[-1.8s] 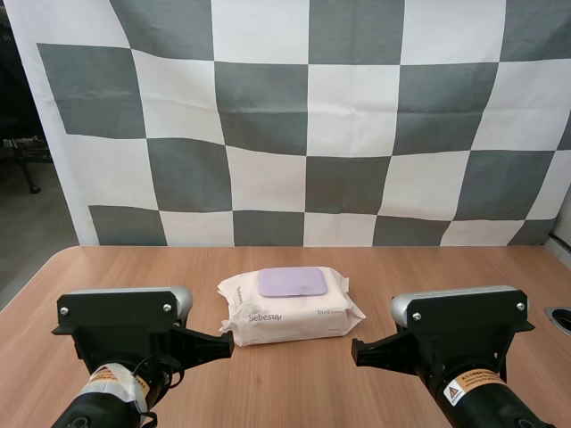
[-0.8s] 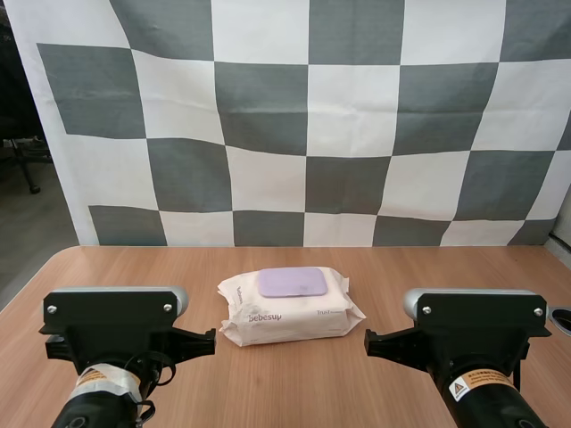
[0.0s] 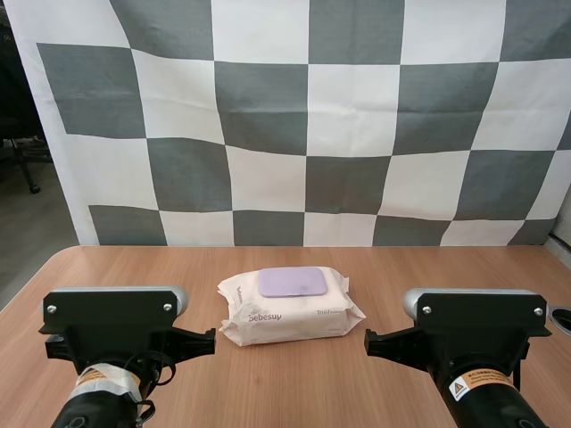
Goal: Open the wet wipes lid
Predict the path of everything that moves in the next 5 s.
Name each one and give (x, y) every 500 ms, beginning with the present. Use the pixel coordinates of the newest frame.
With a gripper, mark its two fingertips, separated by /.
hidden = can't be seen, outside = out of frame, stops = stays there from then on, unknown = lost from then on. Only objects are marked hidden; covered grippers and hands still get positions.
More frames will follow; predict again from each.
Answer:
robot's left gripper: (156, 304)/(156, 304) (149, 262)/(149, 262) (127, 203)/(127, 203) outside outside (143, 168)/(143, 168) (194, 308)/(194, 308) (240, 307)/(240, 307) (250, 282)/(250, 282) (232, 300)/(236, 304) (227, 303)/(242, 319)
robot's right gripper: (422, 305)/(422, 305) (426, 290)/(426, 290) (446, 232)/(446, 232) outside outside (422, 156)/(422, 156) (382, 266)/(382, 266) (388, 267)/(388, 267) (388, 267)/(388, 267) (387, 270)/(387, 270) (381, 275)/(381, 275)

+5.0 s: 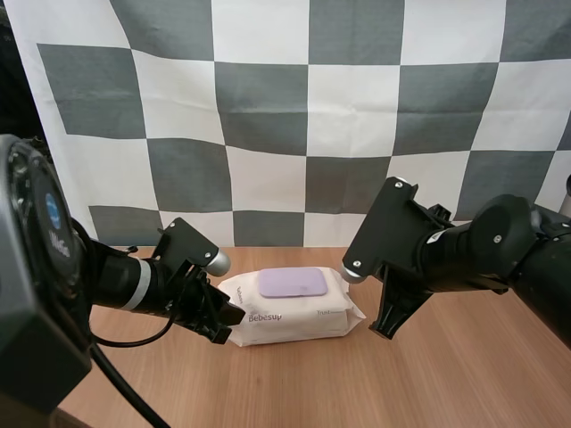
wet wipes pack: (291, 307) (291, 307) (292, 309) (293, 311) (294, 313) (294, 315) (294, 318) stops
purple wipes lid: (293, 282) (293, 282) (292, 284) (292, 286) (292, 288) (290, 290) (289, 292) (289, 295) (289, 296) (288, 295) (287, 291)
robot's left gripper: (227, 303)/(242, 319) (234, 311)/(249, 324) (247, 315)/(261, 328) (248, 319)/(249, 320) (263, 334)/(264, 335) (263, 340)/(263, 341) (263, 347)/(263, 347) stops
robot's right gripper: (381, 275)/(381, 275) (380, 279)/(380, 279) (381, 278)/(381, 278) (381, 277)/(381, 277) (344, 288)/(344, 288) (327, 313)/(330, 305) (306, 320)/(308, 296) (320, 321)/(319, 298) (301, 313)/(301, 289) (303, 310)/(302, 287) (303, 303)/(303, 293)

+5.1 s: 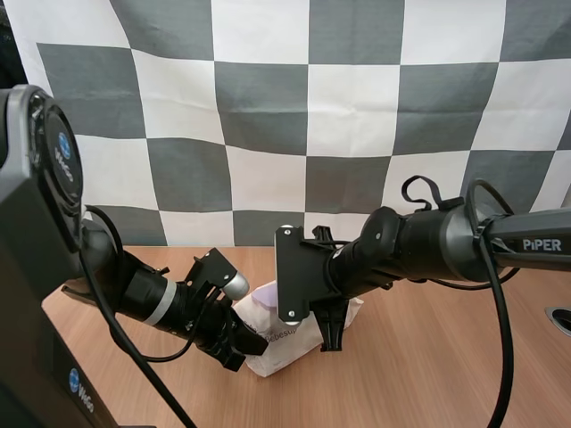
purple wipes lid: (286, 290) (283, 281) (280, 283) (278, 285) (277, 287) (277, 287) (275, 284) (269, 276) (258, 268) stops
robot's left gripper: (263, 350)/(263, 350) (260, 348)/(261, 349) (258, 350)/(258, 350) (253, 355)/(253, 355) (250, 353)/(250, 353) (252, 354)/(252, 354) (252, 352)/(252, 352) (252, 351)/(252, 351) (251, 351)/(251, 351) (250, 352)/(250, 352) (246, 352)/(246, 352)
robot's right gripper: (302, 302)/(302, 293) (301, 284)/(301, 275) (300, 274)/(300, 265) (301, 257)/(301, 257) (320, 303)/(320, 303) (306, 300)/(306, 300) (302, 284)/(302, 284) (288, 274)/(288, 274) (270, 241)/(270, 241) (268, 247)/(268, 247) (267, 237)/(267, 237)

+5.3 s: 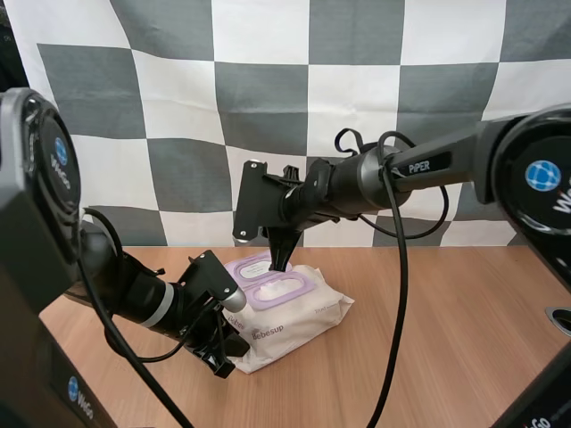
robot's left gripper: (241, 341)/(246, 349) (196, 231)/(229, 254) (180, 217)/(193, 222) (195, 229)/(196, 229) (176, 265)/(176, 265) (164, 271)/(164, 271) (99, 267)/(99, 267) (117, 270)/(117, 270) (150, 303)/(150, 303) (185, 303)/(185, 303) (193, 301)/(193, 301)
robot's right gripper: (266, 232)/(270, 215) (289, 169)/(318, 132) (399, 150)/(436, 122) (442, 207)/(443, 207) (436, 235)/(436, 235) (424, 270)/(424, 270) (422, 273)/(422, 273) (422, 273)/(422, 273) (422, 275)/(422, 275) (438, 317)/(438, 317) (436, 326)/(436, 326)

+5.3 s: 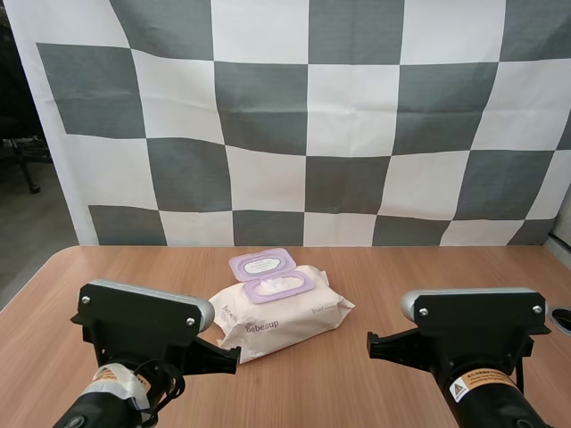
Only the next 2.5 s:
robot's left gripper: (193, 305)/(193, 305) (187, 306)/(187, 306) (173, 306)/(173, 306) stops

